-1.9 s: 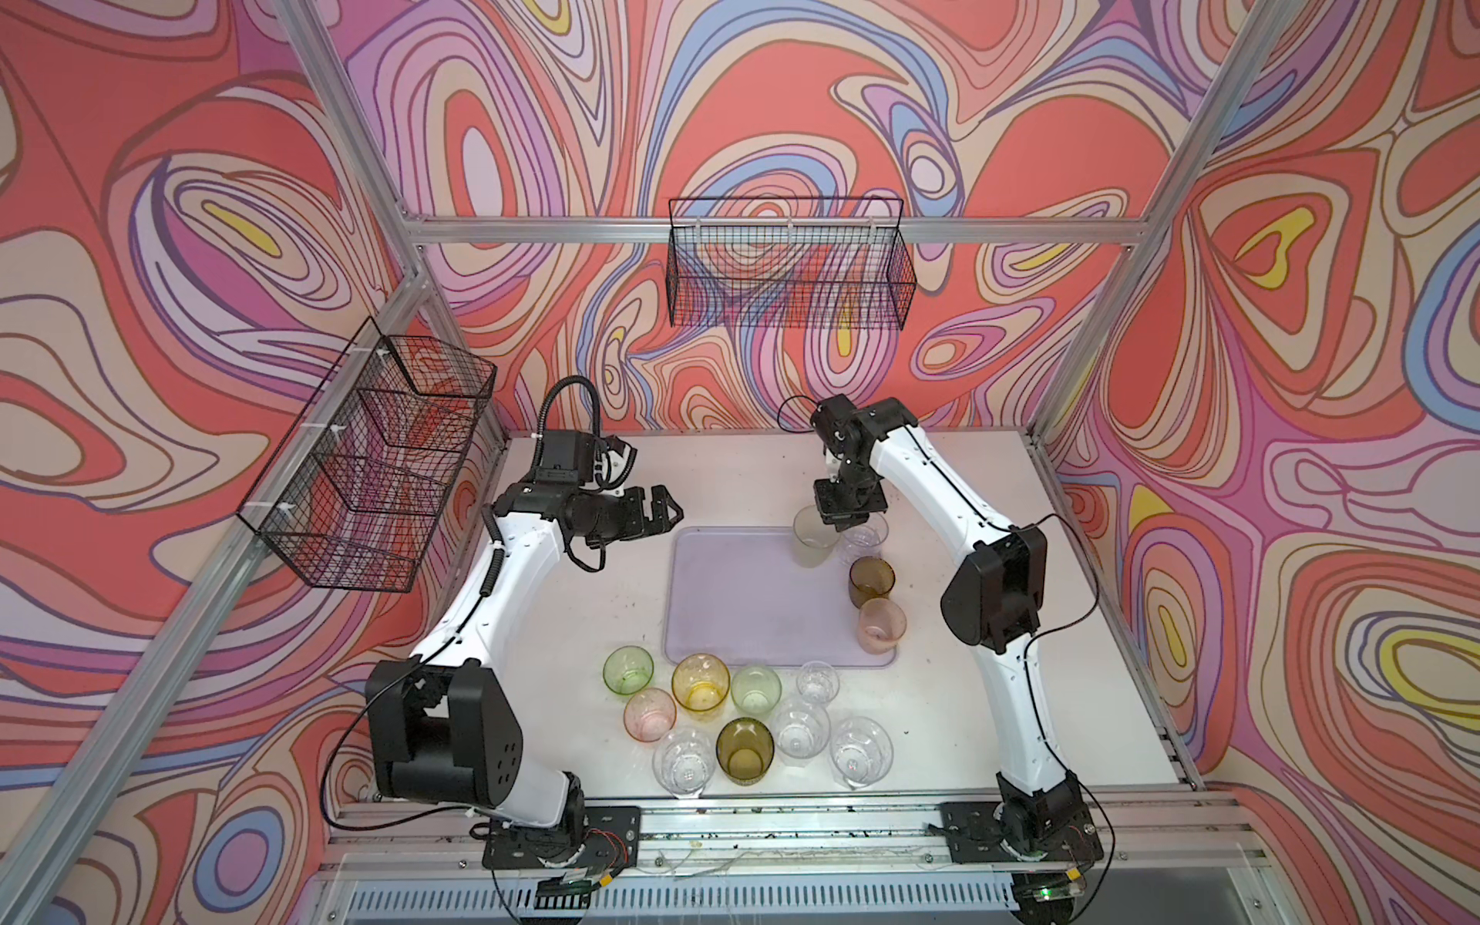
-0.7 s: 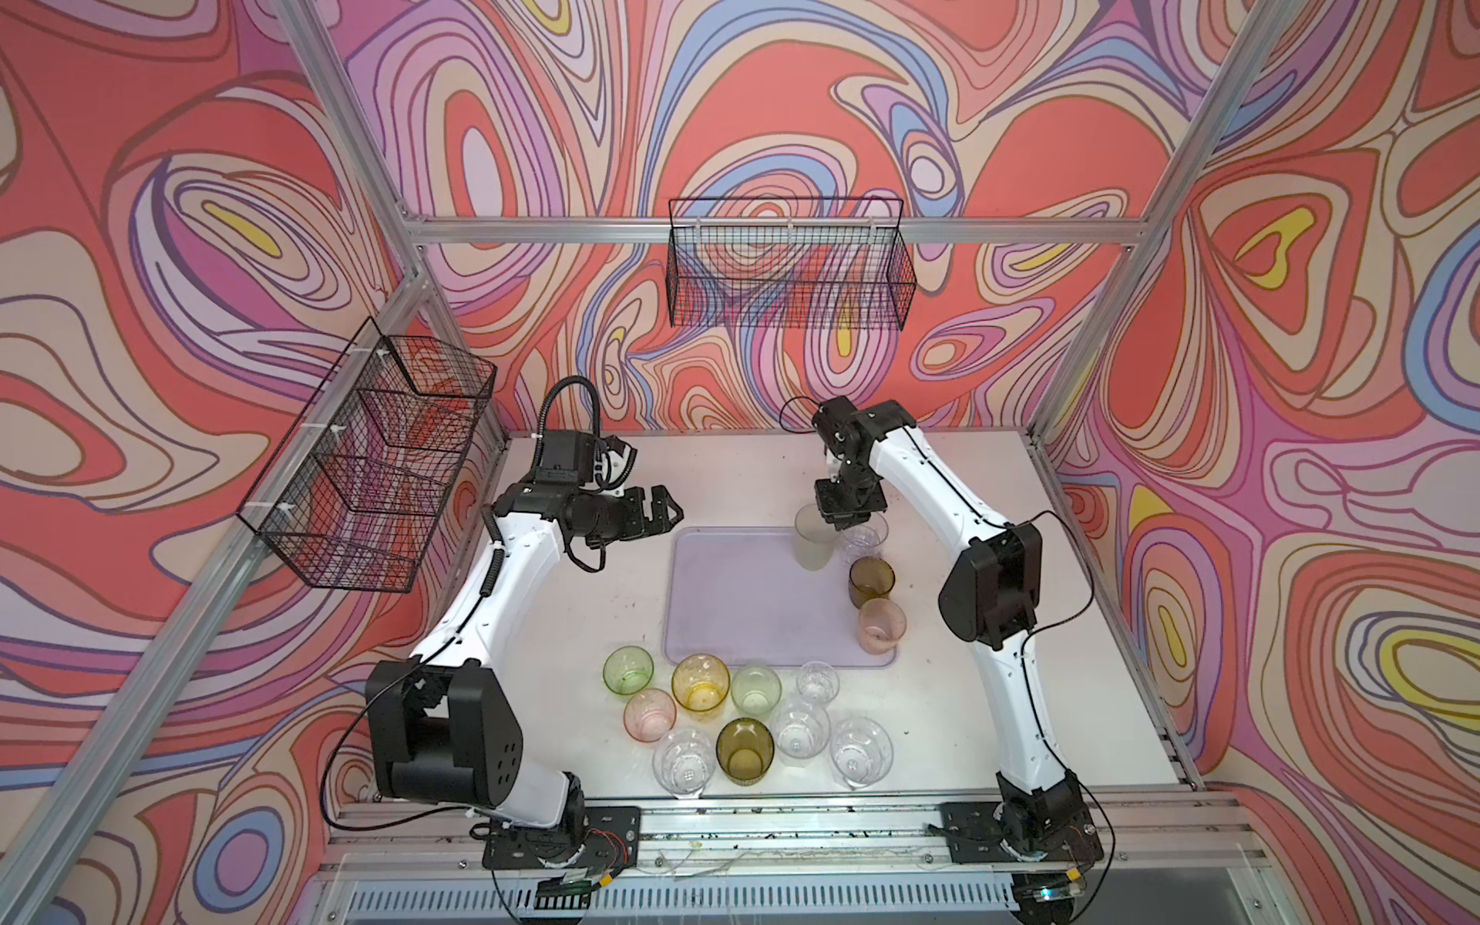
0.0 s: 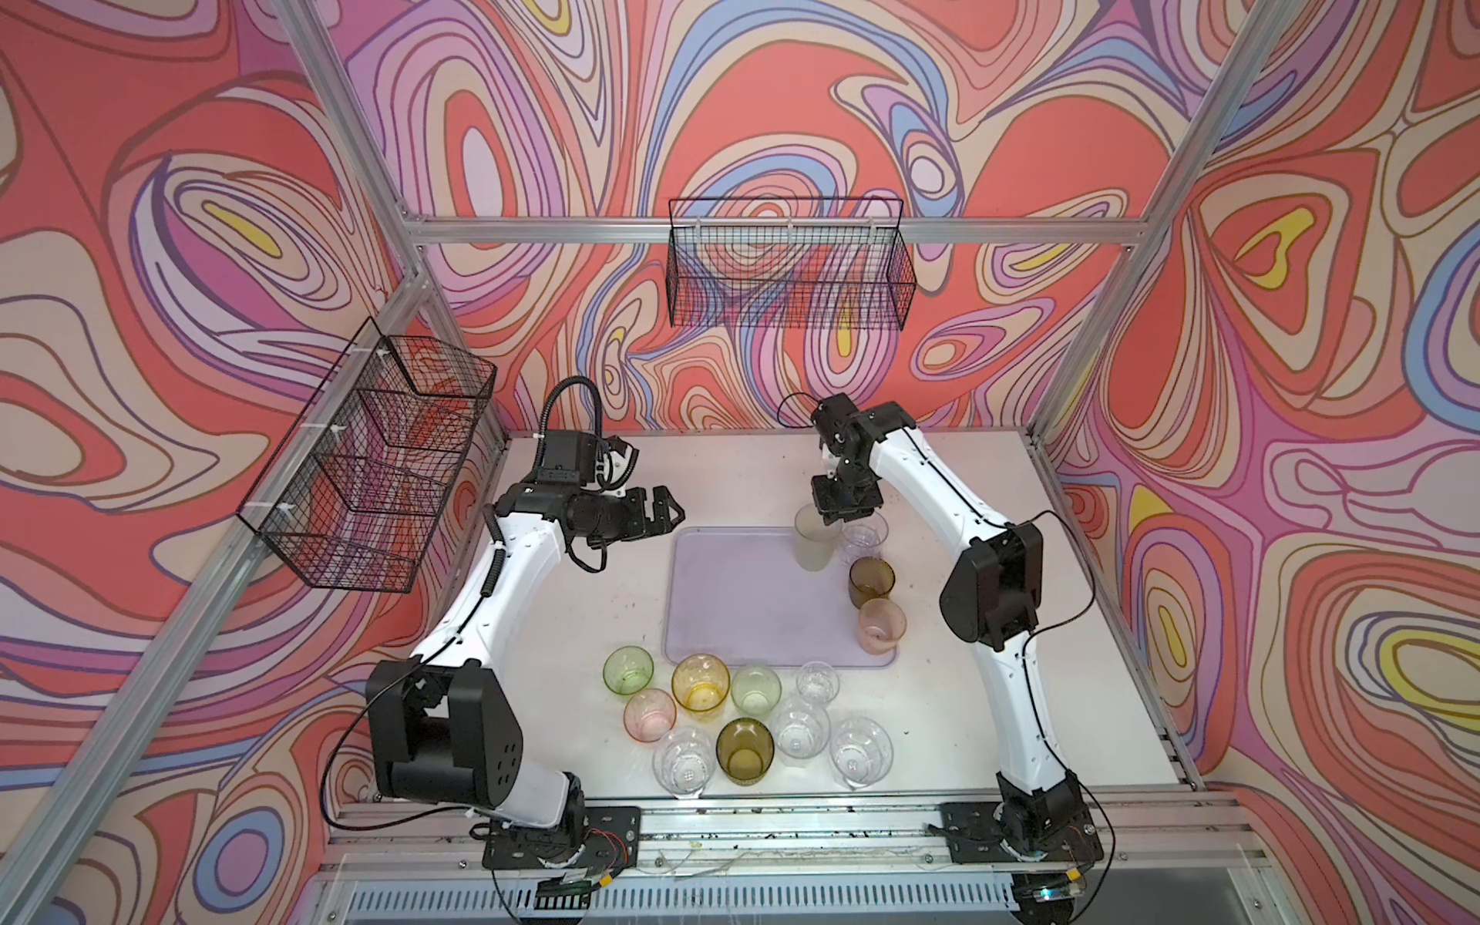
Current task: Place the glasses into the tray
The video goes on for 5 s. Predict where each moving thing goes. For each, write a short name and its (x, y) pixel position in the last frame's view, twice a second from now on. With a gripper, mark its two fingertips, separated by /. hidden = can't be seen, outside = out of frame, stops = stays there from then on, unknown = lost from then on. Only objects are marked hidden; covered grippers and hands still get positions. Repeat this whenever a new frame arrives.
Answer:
robot's right gripper: (827, 521)/(843, 520) (834, 501)/(851, 499) (846, 530)/(863, 526) (851, 588)/(871, 582) (850, 648)/(871, 639) (814, 632)/(836, 623) (806, 643)/(829, 633) (831, 676)/(857, 667) (835, 730)/(860, 717) (833, 767)/(856, 755) (833, 771)/(852, 761)

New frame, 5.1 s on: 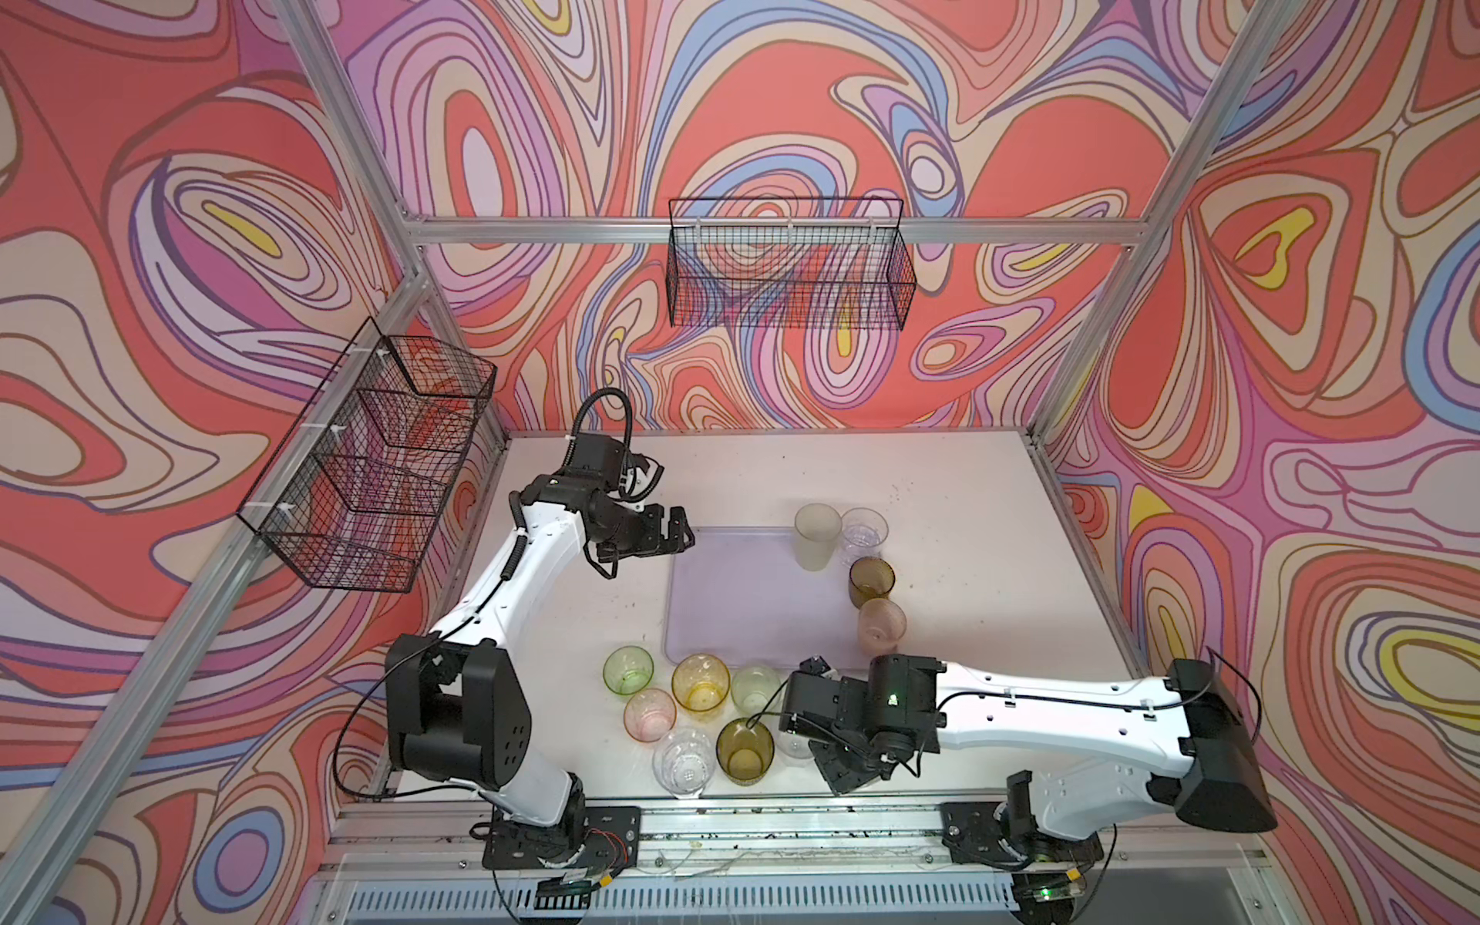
clear faceted glass: hidden hidden hidden hidden hidden (886, 651) (854, 600) (837, 579) (827, 578) stops
robot's right gripper: (834, 771)/(852, 762) (838, 774)/(852, 767) (842, 774)/(850, 770) (854, 765)/(854, 765) (854, 727)/(854, 727) (854, 654)/(854, 654) (831, 603)/(831, 603) (816, 580)/(816, 580) (805, 574)/(805, 574) stops

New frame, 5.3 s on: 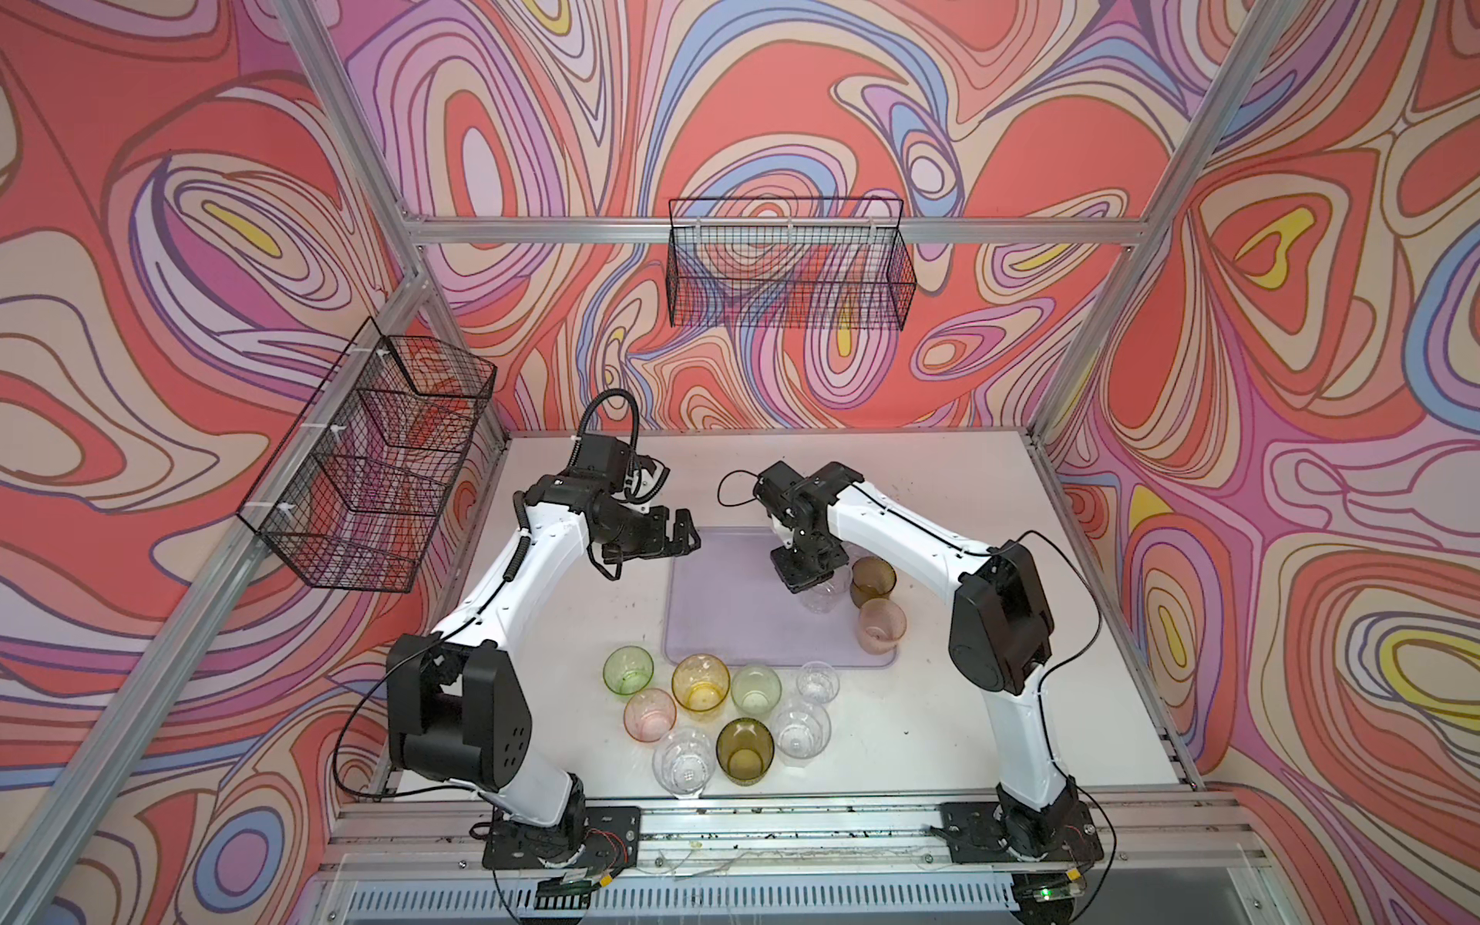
robot's right gripper: (804, 586)/(804, 586) (802, 586)/(807, 584) (803, 579)/(815, 574) (810, 610)/(825, 604) (814, 649)/(831, 642) (803, 667)/(819, 661) (797, 680)/(813, 674) (793, 684)/(809, 679) (792, 689)/(806, 685) stops

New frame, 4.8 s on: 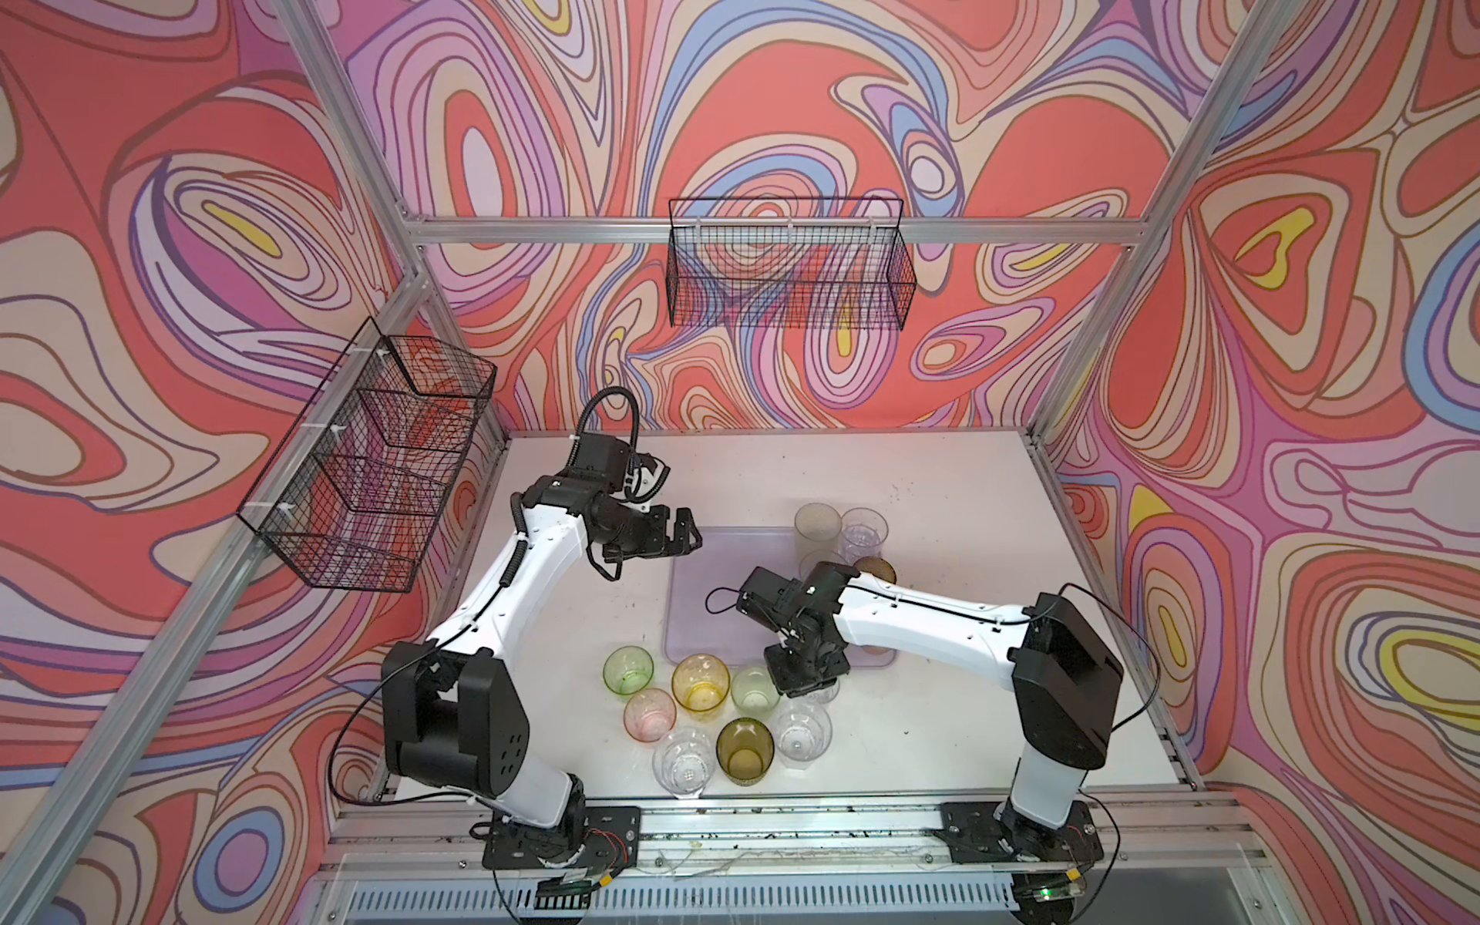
small clear glass: (816, 682) (820, 682) (823, 670) (825, 655) (828, 641) stops
robot's right gripper: (794, 692)/(803, 689) (801, 691)/(802, 691) (802, 683)/(802, 683) (804, 661)/(804, 661) (814, 640)/(814, 640) (816, 632)/(816, 632) (816, 632)/(816, 632) (818, 637)/(818, 637) (814, 638)/(821, 635) (807, 626)/(824, 619) (811, 607)/(832, 599)

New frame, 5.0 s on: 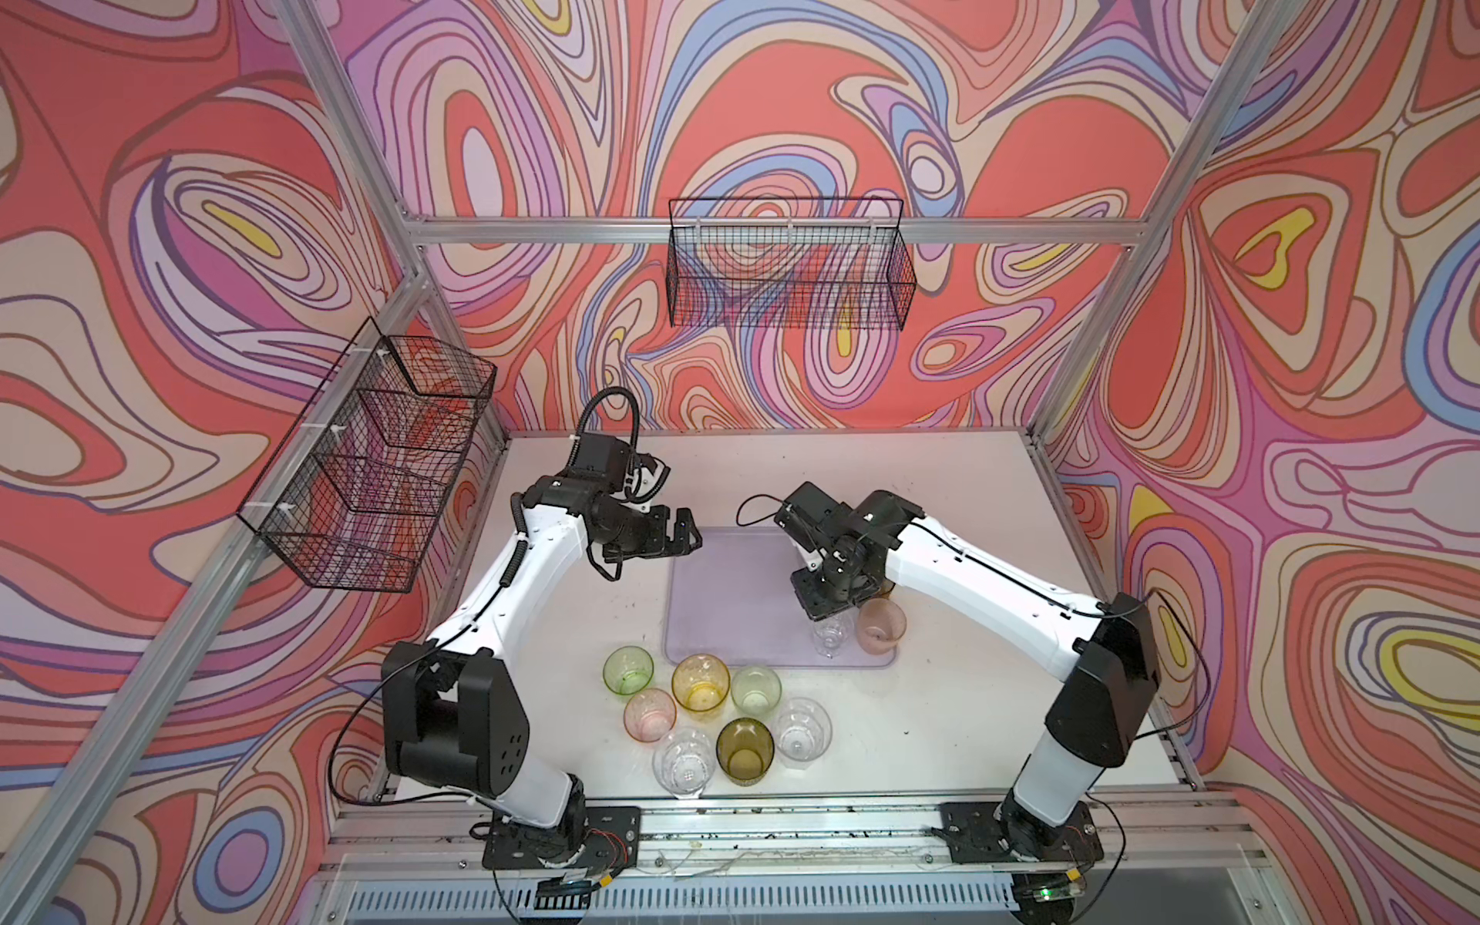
robot's right gripper: (810, 608)/(831, 599) (807, 619)/(828, 607) (796, 661)/(814, 644) (791, 726)/(807, 703) (795, 753)/(807, 732) (791, 762)/(803, 743) (790, 770)/(799, 753) (793, 770)/(800, 758) (794, 767)/(798, 761) (797, 764)/(797, 764) (807, 755)/(807, 755)

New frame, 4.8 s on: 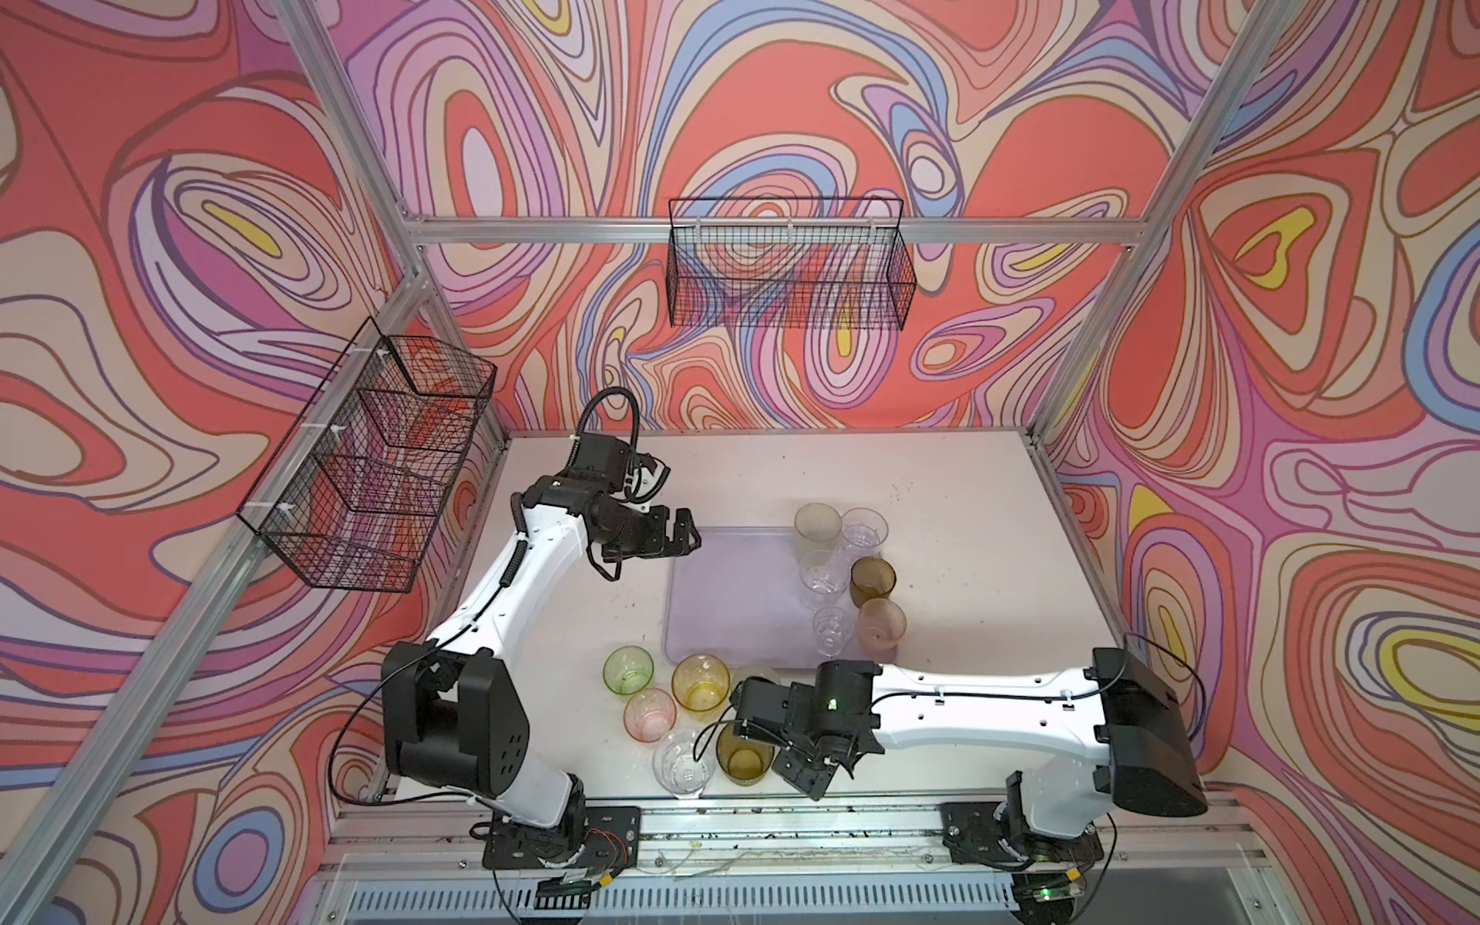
robot's right gripper: (805, 760)/(805, 760) (800, 735)/(800, 735) (794, 687)/(794, 687) (781, 646)/(781, 646) (769, 620)/(769, 620) (765, 621)/(765, 621) (762, 621)/(762, 621) (765, 634)/(765, 634) stops

